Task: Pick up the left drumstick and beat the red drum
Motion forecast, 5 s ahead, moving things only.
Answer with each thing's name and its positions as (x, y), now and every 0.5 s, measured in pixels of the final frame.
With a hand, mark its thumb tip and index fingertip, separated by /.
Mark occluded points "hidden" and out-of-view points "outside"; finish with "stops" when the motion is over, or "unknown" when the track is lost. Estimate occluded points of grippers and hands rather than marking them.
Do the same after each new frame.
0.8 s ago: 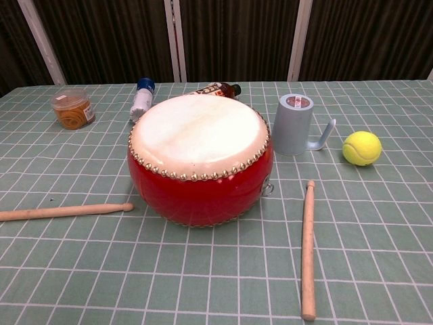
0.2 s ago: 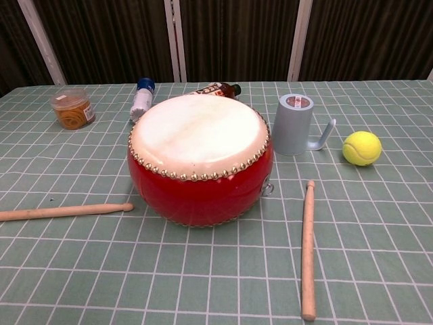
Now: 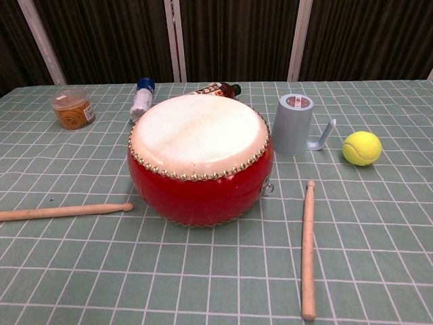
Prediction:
wooden drumstick: (64, 211) (64, 211) (64, 211) (64, 211) (64, 211) (64, 213) (71, 177) (81, 75) (141, 33) (122, 93) hidden
left robot hand: outside outside (0, 184)/(0, 198) (20, 202)/(14, 213) (26, 209)/(20, 219) (26, 211)/(21, 223) (25, 169)/(21, 181) (20, 64)/(19, 83) (81, 31)/(81, 51) (71, 96)/(70, 111) outside

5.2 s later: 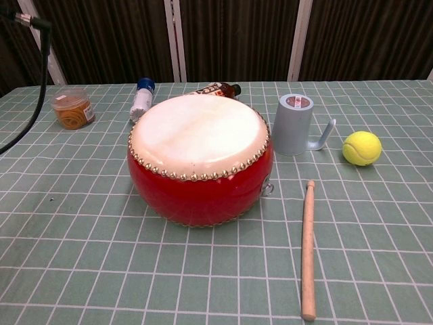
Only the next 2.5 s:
wooden drumstick: hidden (130, 112) (72, 140) (37, 141) (32, 168) (54, 203)
left robot hand: outside (83, 102)/(80, 116) (45, 144)/(41, 157) outside outside (6, 169)/(0, 198)

